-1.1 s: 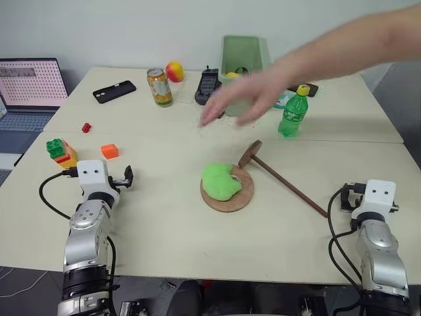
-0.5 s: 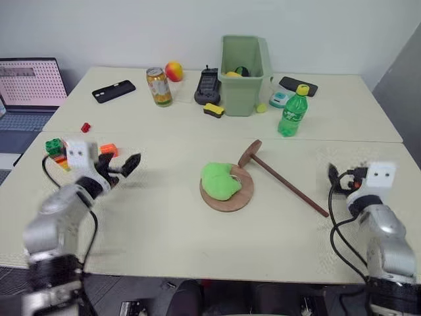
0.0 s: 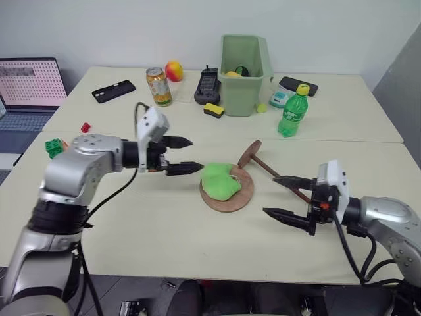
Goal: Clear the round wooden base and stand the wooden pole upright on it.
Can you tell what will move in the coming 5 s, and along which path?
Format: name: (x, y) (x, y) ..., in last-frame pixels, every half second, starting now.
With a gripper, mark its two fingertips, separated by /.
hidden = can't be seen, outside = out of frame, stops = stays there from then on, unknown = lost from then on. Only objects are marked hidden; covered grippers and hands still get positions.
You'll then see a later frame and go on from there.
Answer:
green plush toy: (220, 181) (222, 181) (221, 178) (210, 159) (154, 119) (150, 129) (146, 131) (143, 132) stops
wooden pole with round top: (278, 175) (278, 175) (277, 175) (276, 175) (278, 174) (277, 173) (276, 173) (274, 172) (273, 172) (272, 172) (266, 158)
left gripper: (204, 166)/(193, 144) (218, 189)/(214, 164) (219, 182)/(215, 163) (205, 157)/(201, 151) (157, 119)/(150, 116) (152, 117)/(136, 113) (154, 120)/(131, 107) (191, 168)/(180, 139) (212, 187)/(206, 154) (215, 185)/(207, 153) (217, 184)/(210, 151)
right gripper: (262, 209)/(272, 179) (255, 213)/(268, 182) (254, 209)/(268, 180) (253, 203)/(267, 174) (249, 186)/(266, 157) (250, 173)/(269, 147) (257, 165)/(275, 142) (256, 162)/(270, 146) (251, 166)/(260, 155) (251, 166)/(257, 159) (247, 147)/(252, 142)

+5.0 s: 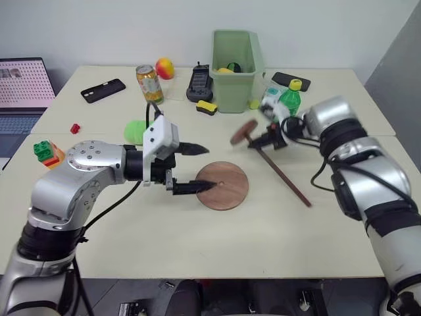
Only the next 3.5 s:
green plush toy: (141, 132) (143, 133) (147, 132) (147, 132) (147, 132) (153, 139) (157, 145) (153, 138)
wooden pole with round top: (266, 158) (239, 78) (226, 93) (222, 111) (220, 117) (219, 130) (223, 139) (229, 134)
left gripper: (217, 184)/(210, 151) (204, 191)/(185, 166) (200, 205)/(179, 181) stops
right gripper: (247, 147)/(252, 142) (227, 71)/(234, 67) (217, 88)/(224, 83) (214, 107)/(221, 102) (212, 118)/(219, 113) (212, 135)/(220, 130) (216, 145)/(223, 140) (222, 180)/(230, 173)

